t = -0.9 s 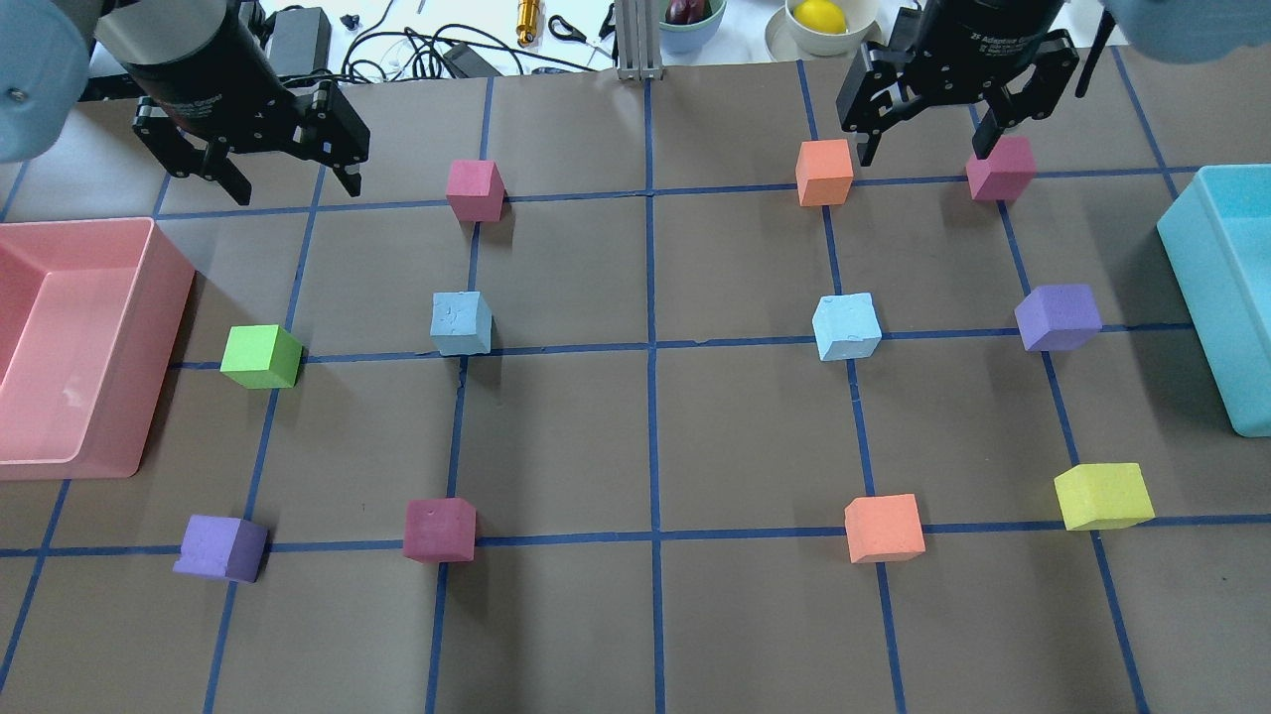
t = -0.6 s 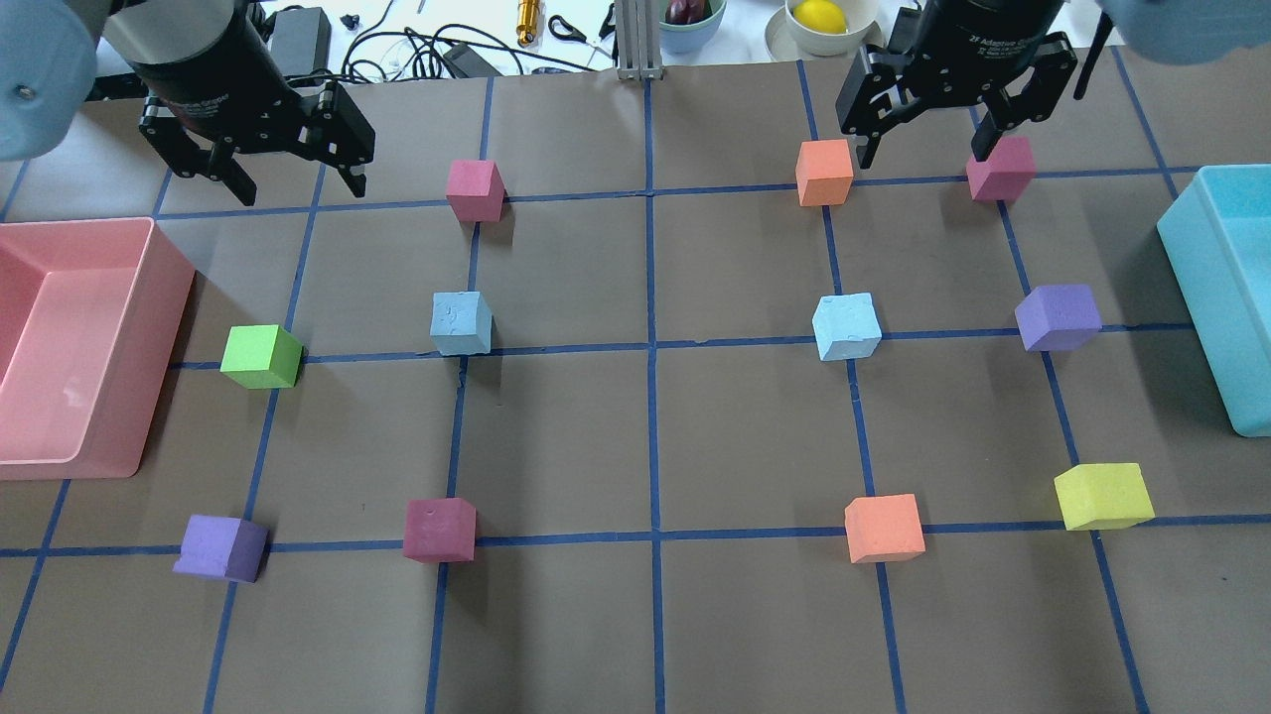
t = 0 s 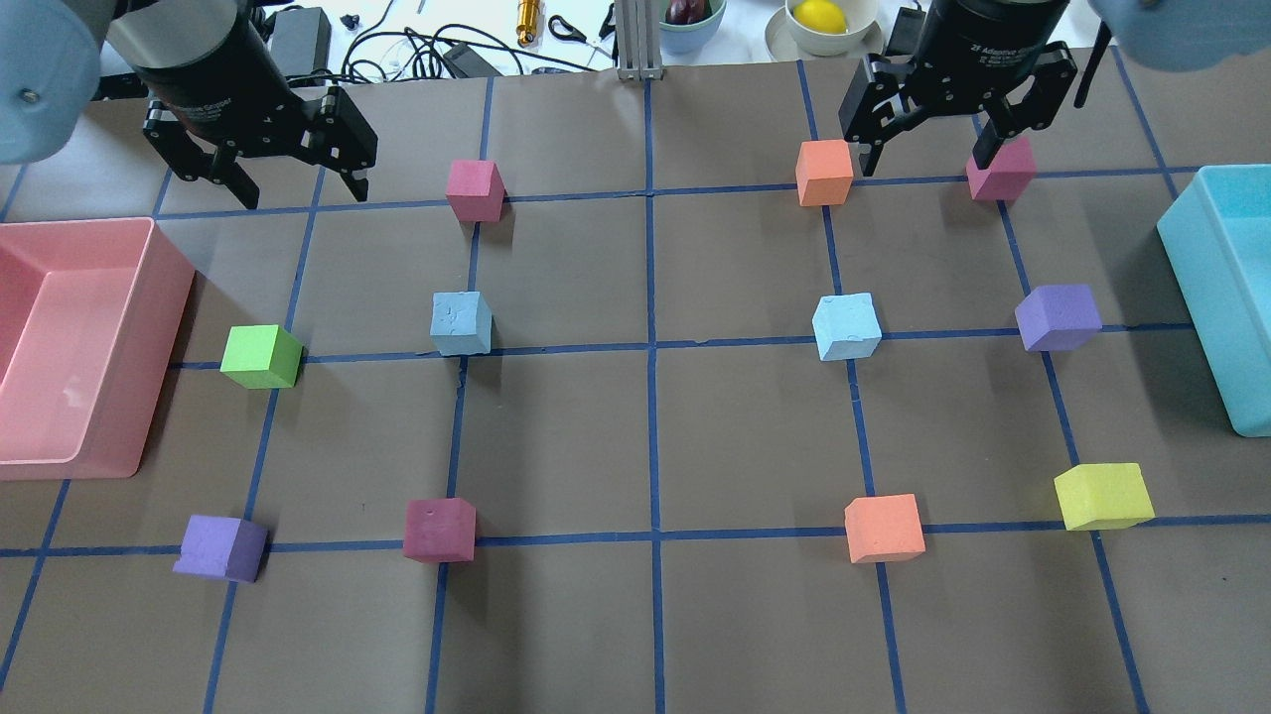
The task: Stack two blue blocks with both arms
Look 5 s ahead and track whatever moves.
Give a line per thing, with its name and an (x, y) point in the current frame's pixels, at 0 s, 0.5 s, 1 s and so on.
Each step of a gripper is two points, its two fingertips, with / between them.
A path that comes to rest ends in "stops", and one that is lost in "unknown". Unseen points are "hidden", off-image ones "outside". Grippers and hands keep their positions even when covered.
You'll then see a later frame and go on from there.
light blue block: (461, 323) (461, 323) (461, 323) (461, 323) (461, 323) (461, 323) (462, 313) (466, 290) (479, 266) (543, 230) (607, 194)
light blue block: (846, 327) (846, 327) (849, 329) (853, 331) (782, 302) (692, 266) (646, 247) stops
robot's left gripper: (265, 209)/(364, 202) (298, 248)/(390, 241) (365, 248)/(447, 243) (409, 269)/(481, 265) (425, 292)/(493, 289) (431, 325)/(498, 323) (435, 324)/(498, 322) (447, 314)/(486, 313) (454, 257)/(495, 256) (520, 196)/(561, 191) (605, 191)/(646, 186)
robot's right gripper: (863, 178)/(964, 173) (833, 253)/(912, 243) (823, 321)/(889, 307) (828, 331)/(871, 322) (753, 270)/(793, 265) (639, 246)/(678, 243) (628, 250)/(666, 246) (636, 218)/(702, 214) (713, 155)/(794, 154) (779, 196)/(874, 189) (790, 230)/(884, 222)

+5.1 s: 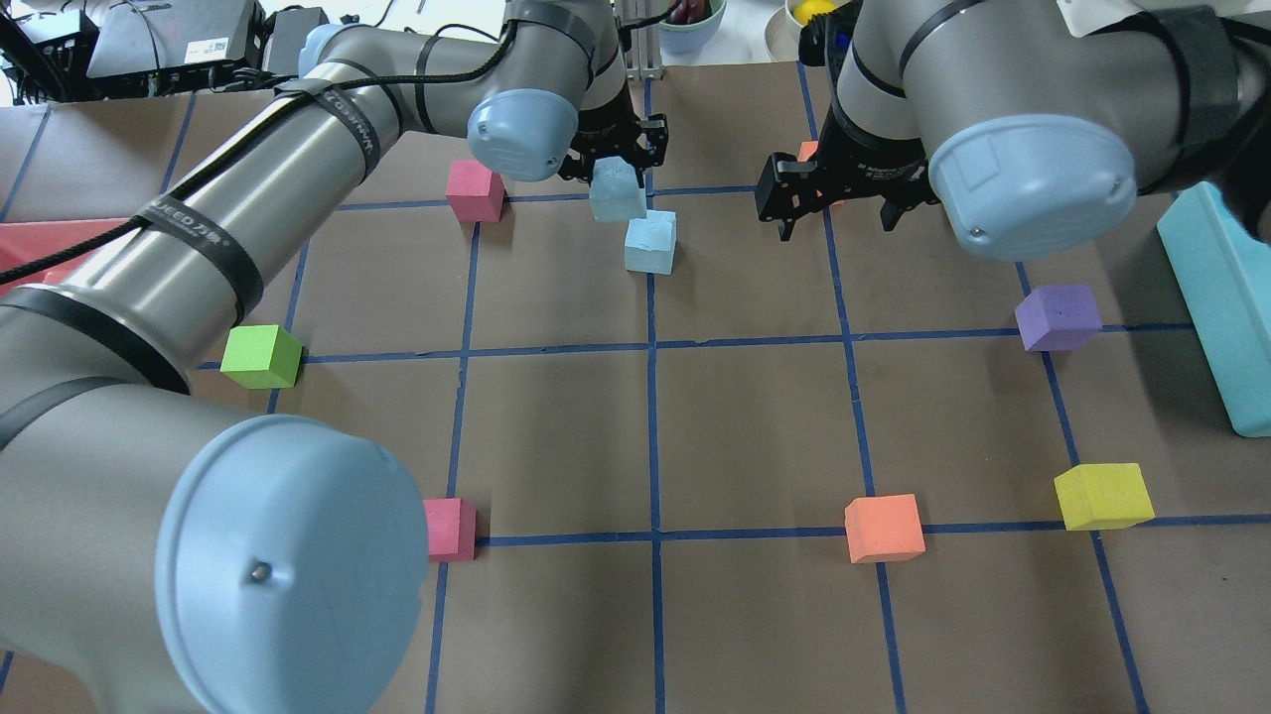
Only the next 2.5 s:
light blue block: (618, 188) (645, 211) stops
robot's left gripper: (614, 195)/(654, 190) (632, 214)/(670, 211) (618, 211)/(676, 207) (602, 191)/(672, 185) (516, 154)/(595, 146) (385, 210)/(477, 208)

